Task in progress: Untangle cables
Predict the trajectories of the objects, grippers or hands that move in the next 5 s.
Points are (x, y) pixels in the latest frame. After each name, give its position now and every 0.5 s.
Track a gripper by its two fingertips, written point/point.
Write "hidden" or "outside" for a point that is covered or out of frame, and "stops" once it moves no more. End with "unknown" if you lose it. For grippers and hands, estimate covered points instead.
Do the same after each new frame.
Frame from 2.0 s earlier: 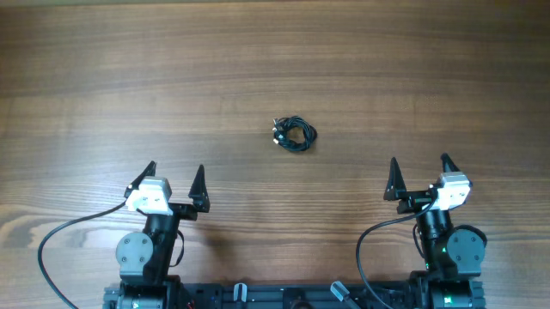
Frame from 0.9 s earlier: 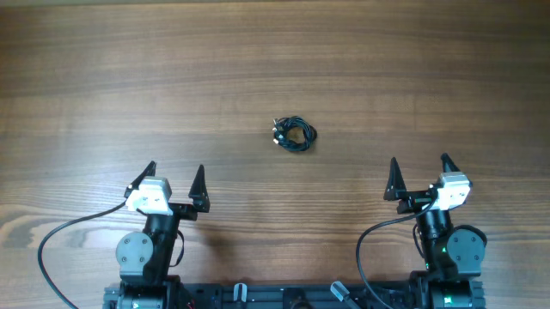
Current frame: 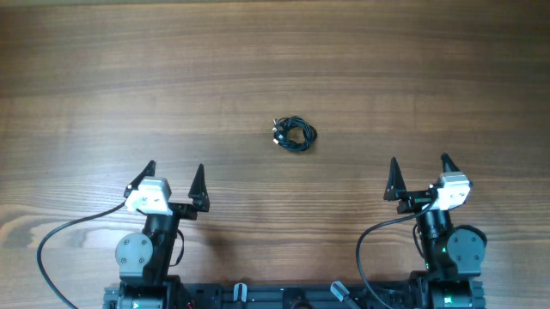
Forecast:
robot's left gripper: (155, 162)/(200, 166) (152, 170)/(196, 170) (159, 160)/(202, 159) (156, 154)/(199, 151) (182, 153)/(213, 142) (255, 158)/(286, 148) (266, 158)/(286, 142) (289, 158)/(300, 143) (283, 153)/(292, 141) (278, 121)/(302, 120) (281, 136)/(282, 136)

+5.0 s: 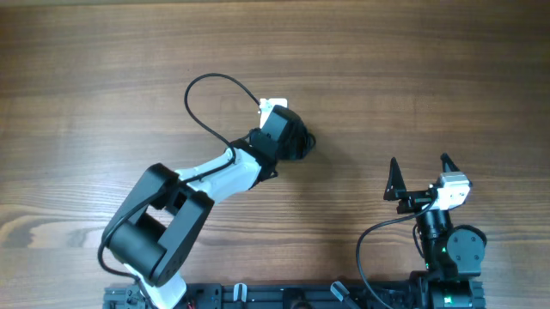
coiled black cable bundle: (295, 140) (272, 165) (269, 165) (269, 164) (270, 164) (272, 162) (272, 160) (275, 160) (281, 156) (288, 152) (287, 152)
robot's left gripper: (281, 136)/(282, 136) (242, 143)/(280, 159) (257, 162)/(281, 159) (244, 158)/(272, 158) (255, 165)/(277, 166) (245, 157)/(276, 152) (243, 126)/(267, 143) (267, 157)/(268, 158) (270, 186)/(299, 163) (249, 108)/(281, 128) (286, 148)/(287, 150)
robot's right gripper: (394, 159)/(441, 155) (394, 159)/(441, 155) (394, 159)/(441, 155) (394, 159)/(441, 155) (394, 159)/(441, 155) (394, 159)/(441, 155) (401, 154)/(416, 162) (370, 168)/(392, 179) (341, 146)/(357, 164) (335, 150)/(351, 169) (335, 151)/(351, 170)

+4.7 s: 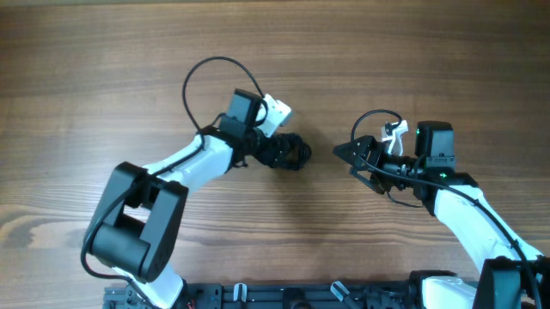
coiled black cable bundle: (290, 151) (284, 154) (281, 158) (278, 161) (271, 139) (278, 144) (278, 162) (278, 176) (279, 178) (279, 169) (276, 146)
robot's left gripper: (268, 131)/(290, 149) (278, 145)/(280, 146) (251, 143)/(289, 149) (263, 147)/(277, 157) (255, 126)/(256, 126) (262, 143)/(263, 143) (247, 136)/(268, 133) (259, 154)/(270, 161) (251, 151)/(270, 163) (264, 158)/(272, 164) (250, 133)/(250, 133)
robot's right gripper: (335, 150)/(351, 169) (335, 152)/(351, 172) (335, 153)/(351, 172) (335, 153)/(351, 172) (330, 155)/(343, 166) (286, 145)/(294, 145) (287, 149)/(287, 149) (283, 171)/(283, 170) (284, 159)/(284, 158) (284, 165)/(284, 163) (282, 152)/(294, 152)

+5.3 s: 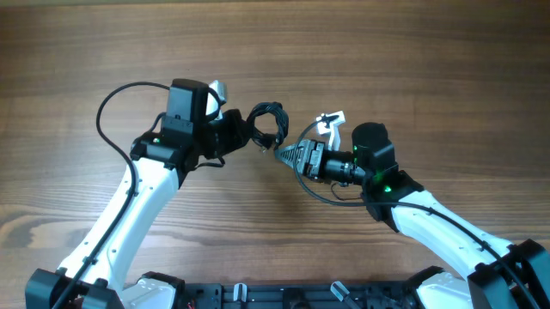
coiled black cable bundle: (267, 125) (269, 127) (274, 132) (279, 137) (282, 144) (270, 139) (273, 138) (290, 146) (302, 152) stops
robot's left gripper: (252, 129)/(253, 129) (252, 133)/(253, 133) (261, 135)/(261, 135) (265, 137)/(265, 137) (292, 149)/(292, 149) (257, 130)/(257, 130) (276, 146)/(276, 146) (279, 149)/(279, 149) (243, 129)/(247, 128) (283, 140)/(289, 138) (298, 136)/(299, 136)
robot's right gripper: (277, 153)/(285, 158) (282, 147)/(285, 149) (283, 149)/(287, 150) (281, 155)/(282, 155) (288, 145)/(297, 149) (288, 137)/(310, 146) (288, 149)/(315, 143) (290, 150)/(291, 149) (304, 150)/(306, 150) (306, 149)/(308, 148) (312, 149)/(314, 149)

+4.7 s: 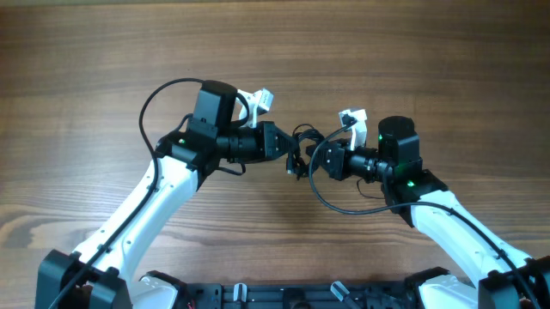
coiled black cable bundle: (306, 151) (307, 150) (309, 153) (310, 153) (309, 151) (305, 154) (301, 147) (302, 147) (303, 146) (301, 143) (299, 140)
robot's left gripper: (295, 145)/(296, 145) (285, 121)/(285, 121) (264, 126)/(275, 109) (296, 148)/(298, 148) (257, 84)/(257, 84) (263, 123)/(277, 114) (276, 139)/(282, 137) (281, 140)/(285, 140) (295, 150)/(299, 150) (296, 137)/(296, 137) (252, 117)/(257, 114)
robot's right gripper: (308, 149)/(310, 149) (309, 144)/(311, 144) (316, 156)/(318, 156) (315, 157)/(317, 157) (315, 160)/(316, 160) (312, 157)/(314, 156) (306, 146)/(307, 146) (306, 147)/(307, 146) (305, 147)/(306, 147) (308, 152)/(309, 152) (307, 152)/(308, 151)

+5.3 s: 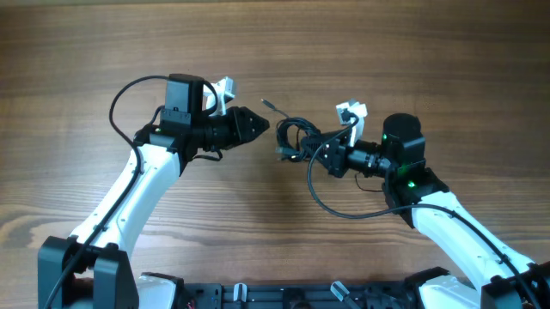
coiled black cable bundle: (297, 138) (308, 128) (296, 127) (276, 125) (272, 146) (284, 163) (286, 159) (275, 139) (260, 123) (260, 131) (273, 140)
robot's left gripper: (256, 129)/(268, 125) (260, 134)/(280, 123) (288, 139)/(299, 130) (266, 120)/(267, 119) (266, 141)/(267, 142) (283, 153)/(284, 154) (285, 140)/(286, 141) (266, 124)/(267, 124) (257, 124)/(258, 123) (248, 129)/(249, 129) (261, 135)/(263, 135)
robot's right gripper: (303, 140)/(304, 140) (314, 128)/(314, 129) (300, 135)/(301, 137) (296, 130)/(314, 142) (309, 125)/(321, 140) (296, 136)/(301, 144) (291, 139)/(291, 139) (290, 133)/(308, 147) (283, 146)/(295, 140) (299, 137)/(312, 133) (276, 158)/(291, 151)

